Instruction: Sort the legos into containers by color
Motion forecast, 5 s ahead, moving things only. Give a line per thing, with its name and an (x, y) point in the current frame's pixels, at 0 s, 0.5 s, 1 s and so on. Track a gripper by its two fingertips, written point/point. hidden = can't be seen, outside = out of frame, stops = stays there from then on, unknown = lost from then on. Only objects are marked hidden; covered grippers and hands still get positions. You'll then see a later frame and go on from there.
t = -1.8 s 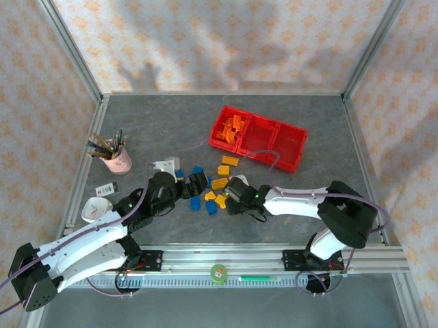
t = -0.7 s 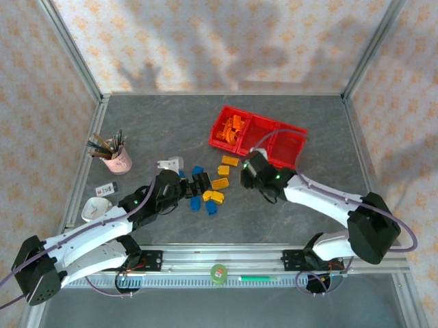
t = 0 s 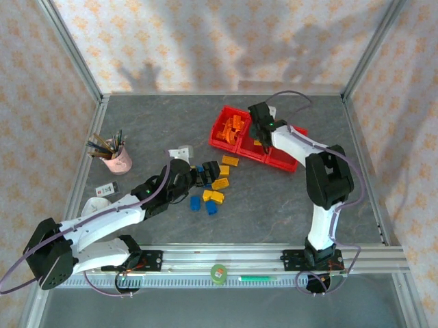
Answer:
yellow rectangular lego brick: (259, 143) (265, 135) (265, 135) (265, 135) (265, 135) (265, 135) hidden hidden (265, 135) stops
yellow square lego brick: (223, 170) (223, 170) hidden hidden hidden hidden hidden (253, 139) stops
robot's left gripper: (194, 168)/(216, 164) (189, 163)/(210, 160) (178, 171)/(199, 166) (175, 174)/(197, 169) (176, 174)/(197, 170) (188, 166)/(210, 164) (201, 157)/(224, 156) (196, 157)/(218, 156) (183, 165)/(205, 163) (177, 169)/(199, 166) (174, 169)/(196, 165)
robot's right gripper: (256, 129)/(266, 131) (242, 144)/(257, 146) (217, 166)/(237, 168) (217, 167)/(231, 169) (219, 164)/(228, 165) (243, 135)/(252, 137) (253, 127)/(264, 130) (243, 136)/(261, 141) (219, 154)/(242, 158) (218, 160)/(240, 165) (222, 157)/(240, 161)

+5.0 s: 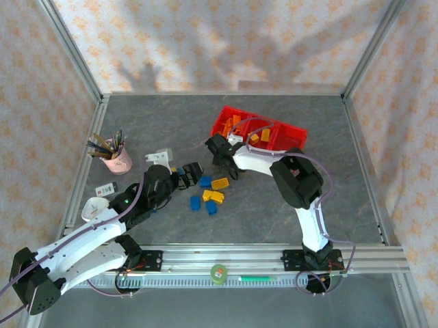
robot's left gripper: (174, 169)/(196, 165) (174, 169)/(196, 165) (188, 163)/(210, 160) (195, 158)/(217, 156) (185, 162)/(206, 160) (170, 175)/(191, 171) stops
robot's right gripper: (222, 157)/(240, 161) (225, 157)/(238, 159) (249, 128)/(261, 132) (248, 123)/(266, 128) (226, 149)/(248, 150) (210, 172)/(232, 172) (208, 182)/(229, 180) (208, 181)/(230, 178) (215, 184)/(236, 180) (219, 179)/(237, 177) (224, 178)/(238, 176)

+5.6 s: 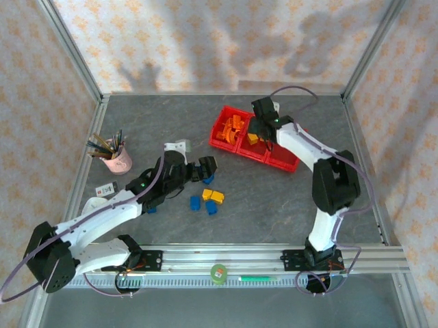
yellow stepped lego brick: (217, 197) (217, 197) (217, 197) hidden hidden (222, 199) (224, 199) (227, 199) (230, 202) (230, 203) (240, 178)
robot's left gripper: (191, 164)/(212, 161) (198, 161)/(220, 159) (188, 163)/(208, 160) (171, 174)/(192, 169) (168, 176)/(188, 170) (166, 176)/(187, 170) (166, 177)/(187, 171) (166, 177)/(187, 171) (168, 176)/(188, 171) stops
robot's right gripper: (255, 125)/(270, 129) (254, 122)/(273, 126) (238, 149)/(258, 150) (220, 182)/(239, 178) (210, 196)/(229, 192) (209, 194)/(228, 192) (218, 194)/(236, 193) (222, 194)/(235, 194) stops

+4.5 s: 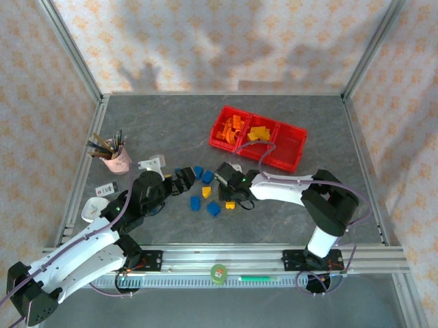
yellow stepped lego brick: (230, 203) (240, 178) (250, 153) (255, 147) (256, 147) (257, 147) (257, 147) (257, 147) hidden (257, 147) hidden
small yellow lego brick: (206, 192) (206, 192) (206, 192) (206, 192) (206, 192) (206, 192) (206, 192) (206, 192) hidden (247, 145) (247, 145)
robot's left gripper: (170, 176)/(190, 171) (171, 177)/(191, 171) (182, 169)/(203, 164) (194, 163)/(215, 159) (184, 160)/(204, 156) (166, 173)/(187, 168) (161, 175)/(182, 169) (161, 175)/(182, 169) (173, 173)/(194, 168) (184, 165)/(205, 161) (179, 162)/(199, 157)
robot's right gripper: (223, 192)/(234, 192) (225, 195)/(232, 194) (246, 146)/(253, 147) (252, 127)/(264, 129) (233, 149)/(249, 150) (202, 180)/(220, 178) (199, 188)/(213, 186) (205, 186)/(212, 185) (239, 148)/(246, 149) (253, 130)/(264, 132) (235, 139)/(250, 140)

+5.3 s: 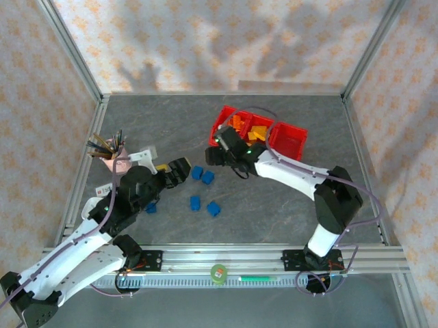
blue lego brick: hidden hidden (179, 174) hidden hidden hidden (282, 153) (278, 153) hidden (278, 153) (278, 153)
robot's left gripper: (164, 166)/(185, 160) (145, 179)/(166, 170) (140, 184)/(160, 174) (140, 185)/(160, 174) (153, 178)/(174, 170) (196, 170)/(217, 169) (208, 166)/(229, 166) (202, 161)/(224, 161) (171, 163)/(193, 158) (136, 179)/(159, 169) (112, 190)/(132, 175)
robot's right gripper: (210, 153)/(226, 152) (176, 166)/(190, 162) (173, 171)/(183, 167) (176, 171)/(181, 169) (204, 151)/(210, 150) (279, 148)/(284, 150) (288, 146)/(293, 148) (278, 137)/(289, 141) (237, 148)/(251, 149) (181, 184)/(197, 180) (155, 207)/(169, 194)

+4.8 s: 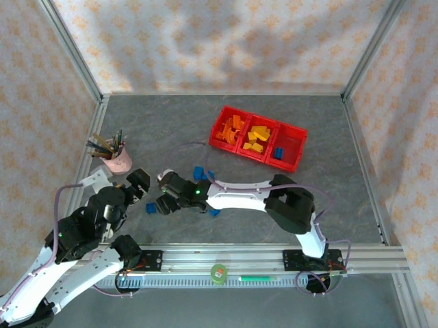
blue lego brick: (151, 208) (151, 208) hidden hidden hidden hidden hidden (287, 148) hidden (294, 146) (294, 146)
robot's left gripper: (119, 186)/(140, 173) (106, 193)/(125, 176) (104, 193)/(123, 176) (104, 193)/(123, 176) (106, 191)/(124, 175) (143, 177)/(165, 166) (187, 165)/(209, 163) (194, 163)/(215, 162) (180, 161)/(201, 157) (157, 173)/(178, 166) (151, 178)/(172, 170)
robot's right gripper: (160, 202)/(175, 191) (151, 213)/(163, 198) (148, 210)/(157, 196) (148, 206)/(154, 199) (163, 197)/(168, 192) (221, 151)/(227, 150) (286, 141)/(292, 144) (282, 137)/(294, 143) (249, 139)/(265, 142) (200, 165)/(218, 163) (198, 176)/(215, 171)

